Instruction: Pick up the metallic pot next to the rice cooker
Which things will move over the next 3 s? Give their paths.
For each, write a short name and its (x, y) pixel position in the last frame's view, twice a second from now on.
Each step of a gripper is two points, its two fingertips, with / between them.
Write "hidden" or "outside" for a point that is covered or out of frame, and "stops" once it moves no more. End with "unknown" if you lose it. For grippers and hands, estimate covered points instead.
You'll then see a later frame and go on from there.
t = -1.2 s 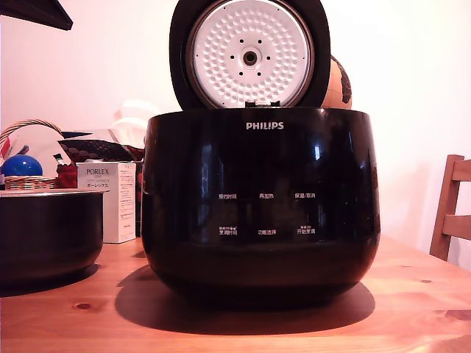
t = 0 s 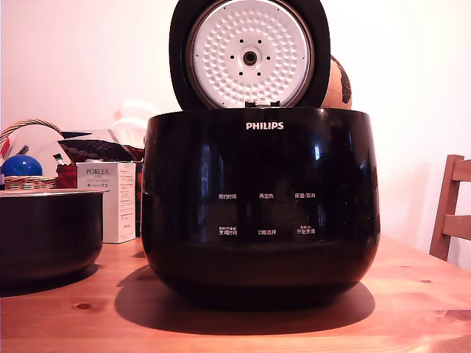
dark metallic pot: (31, 237) (31, 237) (31, 237) (26, 234) (19, 230) (12, 193) (12, 126)
black robot gripper: outside outside (37, 213)/(21, 207) (31, 214)/(21, 210) (21, 213)/(17, 210) (4, 172)/(3, 169) outside

